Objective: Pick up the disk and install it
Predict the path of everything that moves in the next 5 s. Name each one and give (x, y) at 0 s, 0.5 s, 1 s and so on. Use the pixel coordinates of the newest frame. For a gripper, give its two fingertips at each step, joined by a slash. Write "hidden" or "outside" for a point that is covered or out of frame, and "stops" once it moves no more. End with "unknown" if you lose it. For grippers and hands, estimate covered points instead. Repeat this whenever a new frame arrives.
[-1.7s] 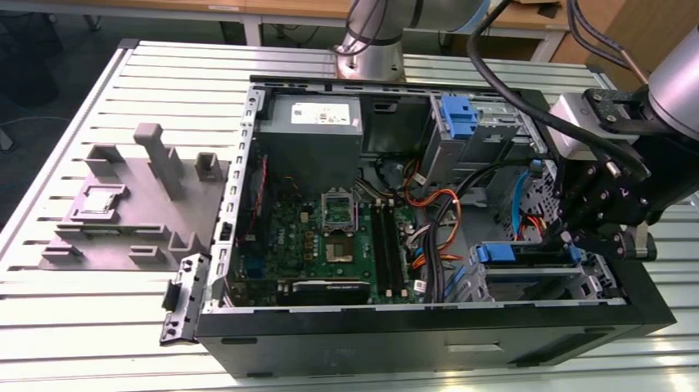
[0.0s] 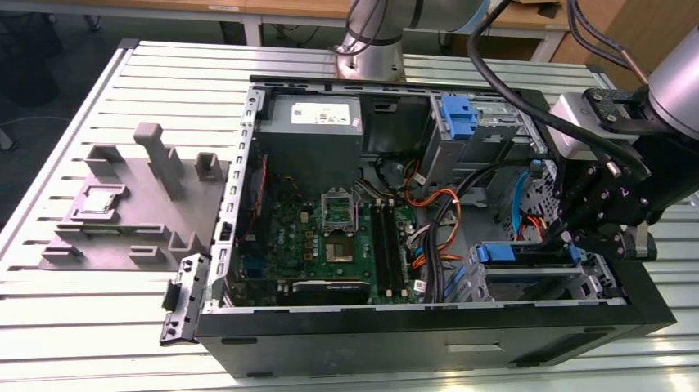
gripper: (554, 239)/(554, 240) (554, 239)/(554, 240) (553, 239)/(553, 240) (546, 240)/(546, 240) (545, 240)/(545, 240) (547, 238)/(547, 238) (550, 234)/(550, 234) (549, 232)/(549, 232) (547, 228)/(547, 228) (543, 227)/(543, 227) (542, 226)/(542, 226)

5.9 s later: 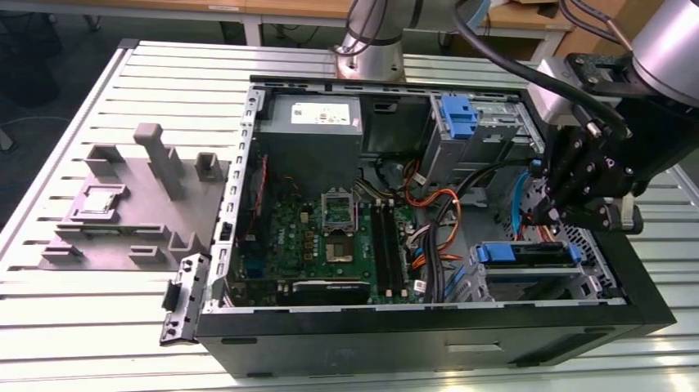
gripper: (542, 219)/(542, 219) (541, 215)/(541, 215) (540, 211)/(540, 211) (540, 208)/(540, 208) (541, 204)/(541, 204) (541, 197)/(541, 198) (542, 191)/(542, 192) (542, 185)/(542, 185) (539, 178)/(539, 178) (536, 172)/(536, 172) (536, 168)/(536, 168)

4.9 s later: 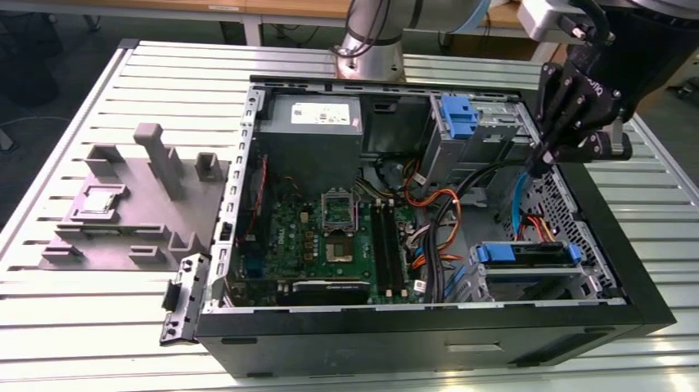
gripper: (536, 169)/(536, 169) (535, 166)/(535, 166) (531, 159)/(533, 164) (528, 153)/(532, 162) (529, 156)/(534, 165) (530, 162)/(535, 170) (529, 166)/(534, 175) (530, 171)/(535, 180) (531, 179)/(533, 182) (532, 185)/(533, 186) (530, 186)/(535, 195)

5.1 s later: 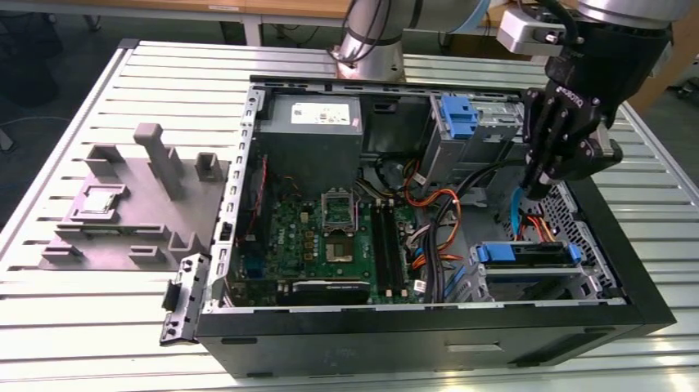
gripper: (530, 188)/(536, 196) (532, 193)/(534, 197) (532, 194)/(534, 198) (530, 197)/(533, 200) (527, 198)/(529, 202) (527, 199)/(529, 202) (528, 202)/(530, 206) (529, 206)/(532, 210) (531, 210)/(533, 214) stops

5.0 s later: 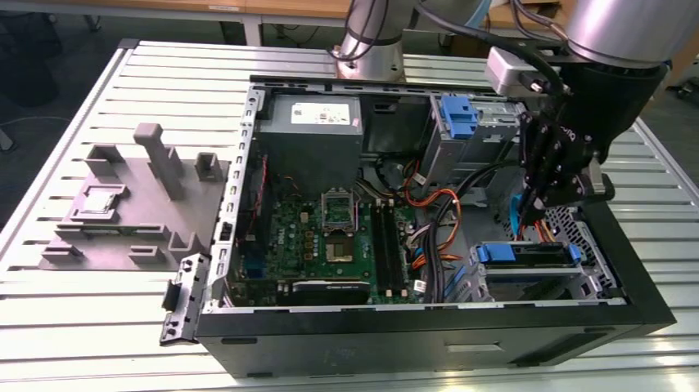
gripper: (529, 212)/(531, 216) (529, 213)/(531, 217) (529, 214)/(531, 218) (529, 217)/(532, 221) (527, 212)/(529, 217) (527, 211)/(529, 216) (529, 215)/(531, 220) (531, 219)/(533, 224) (532, 221)/(534, 226) (532, 222)/(534, 227) (533, 227)/(535, 232)

